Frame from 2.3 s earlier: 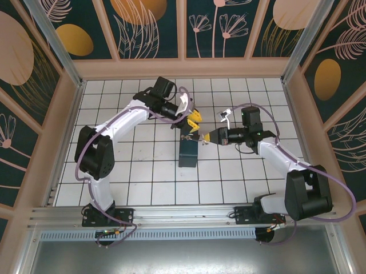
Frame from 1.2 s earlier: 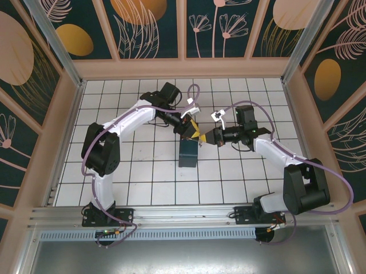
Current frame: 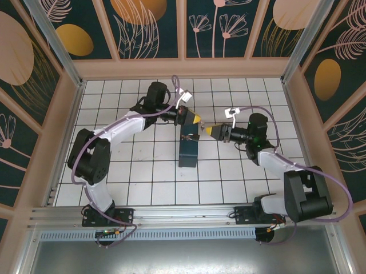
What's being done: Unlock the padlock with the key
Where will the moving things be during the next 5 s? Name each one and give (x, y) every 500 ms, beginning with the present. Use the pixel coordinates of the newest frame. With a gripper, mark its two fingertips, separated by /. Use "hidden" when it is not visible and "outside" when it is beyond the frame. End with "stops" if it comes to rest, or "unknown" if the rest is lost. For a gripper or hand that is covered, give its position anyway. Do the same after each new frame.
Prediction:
silver keys on a ring: (202, 126) (204, 120) (204, 119) (202, 119) (202, 118) (202, 117) (205, 121) (210, 131) (212, 144) (209, 145) (207, 145)
robot's left gripper: (200, 119)/(200, 119) (200, 114)/(200, 114) (200, 112)/(200, 112) (200, 112)/(200, 112) (200, 111)/(200, 111) (201, 110)/(201, 110) (192, 110)/(196, 112) (184, 118)/(191, 122) (193, 127)/(195, 139) (196, 134)/(193, 146) (198, 135)/(195, 143)
robot's right gripper: (206, 129)/(208, 128) (210, 118)/(210, 117) (206, 118)/(206, 118) (205, 118)/(204, 117) (204, 116)/(204, 116) (204, 115)/(204, 115) (208, 122)/(208, 122) (213, 131)/(213, 131) (214, 144)/(214, 145) (211, 143)/(211, 143) (209, 144)/(209, 144)

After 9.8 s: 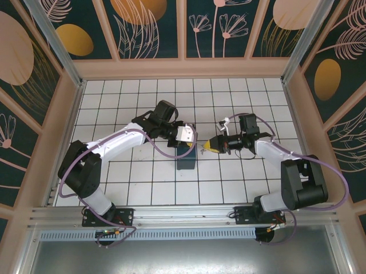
silver keys on a ring: (202, 148) (203, 147) (204, 141) (203, 141) (202, 142) (201, 143) stops
robot's left gripper: (194, 138)/(193, 142) (194, 134)/(193, 141) (197, 130)/(195, 141) (195, 133)/(193, 143) (195, 136)/(193, 144) stops
robot's right gripper: (204, 147)/(204, 147) (205, 146)/(205, 146) (206, 138)/(206, 138) (205, 139)/(205, 139) (205, 141)/(205, 141) (203, 142)/(204, 142) (203, 143)/(203, 143) (203, 142)/(203, 142) (201, 145)/(201, 145) stops

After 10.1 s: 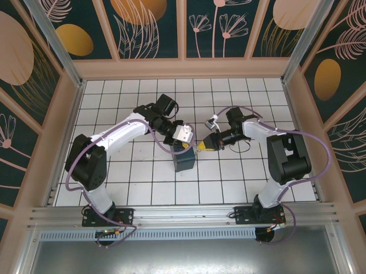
robot's right gripper: (199, 148)/(199, 148) (198, 148)/(198, 148) (198, 148)/(198, 148) (198, 148)/(198, 148) (197, 146)/(197, 146) (195, 143)/(195, 143) (195, 143)/(195, 143) (193, 141)/(194, 142) (201, 132)/(203, 134) (200, 141)/(205, 137) (197, 137)/(201, 130)

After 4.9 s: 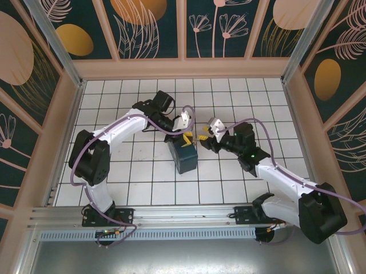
dark teal box: (182, 150) (181, 148) (181, 148) (180, 148) (178, 148) (177, 148) stops
silver keys on a ring: (196, 142) (194, 144) (194, 144) (193, 145) (191, 145) (189, 146) hidden hidden hidden hidden (190, 148)
robot's left gripper: (191, 137)/(190, 142) (190, 138)/(189, 142) (191, 138)/(189, 142) (190, 138)/(189, 143) (189, 138)/(188, 143) (192, 128)/(189, 146) (174, 113)/(180, 130) (158, 115)/(173, 122) (157, 124)/(172, 128) (156, 128)/(171, 132) (156, 134)/(170, 137)
robot's right gripper: (199, 136)/(203, 129) (195, 142)/(200, 134) (195, 142)/(197, 139) (193, 144)/(196, 139) (193, 142)/(193, 141) (190, 148)/(192, 146) (189, 143)/(193, 135) (182, 151)/(186, 141) (181, 150)/(184, 142) (183, 143)/(184, 139) (183, 140)/(184, 137)

